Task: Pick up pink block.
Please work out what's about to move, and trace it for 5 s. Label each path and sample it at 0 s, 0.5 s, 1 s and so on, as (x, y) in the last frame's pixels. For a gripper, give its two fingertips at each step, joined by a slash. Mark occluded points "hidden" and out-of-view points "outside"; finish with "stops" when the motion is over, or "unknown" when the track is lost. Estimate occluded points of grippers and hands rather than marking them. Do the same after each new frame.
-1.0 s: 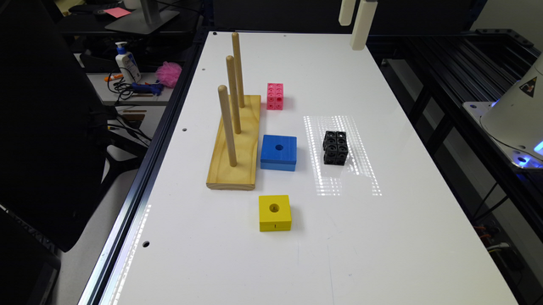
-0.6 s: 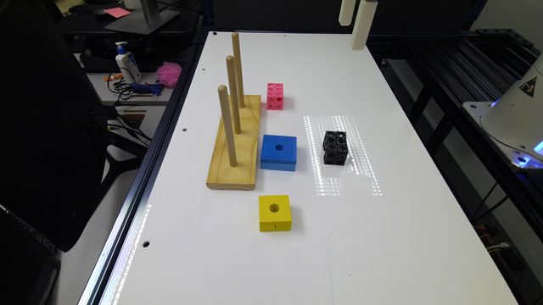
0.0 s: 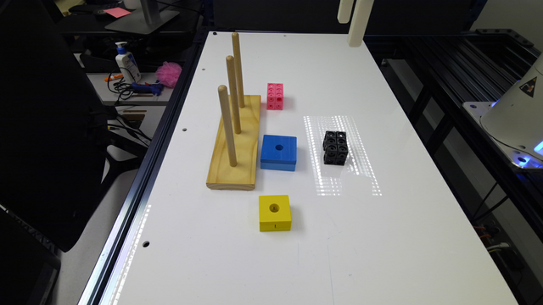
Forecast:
robot gripper: (354, 46)/(343, 22) (332, 41)/(324, 19) (310, 31)/(305, 11) (308, 19)/(304, 1) (306, 15)/(303, 0) (298, 43)/(295, 24) (294, 64)/(292, 43) (291, 75)/(290, 54) (287, 80)/(286, 59) (283, 92)/(282, 69) (279, 105)/(279, 82)

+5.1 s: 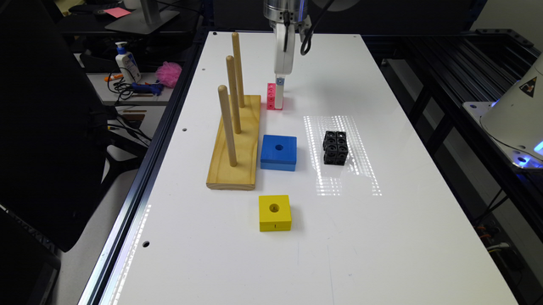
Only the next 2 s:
pink block: (275, 97) (275, 97) (275, 97) (274, 86) (275, 65)
robot gripper: (278, 108)/(278, 85) (277, 111)/(277, 88) (277, 111)/(277, 90) (276, 100)/(277, 79) (277, 80)/(278, 59)

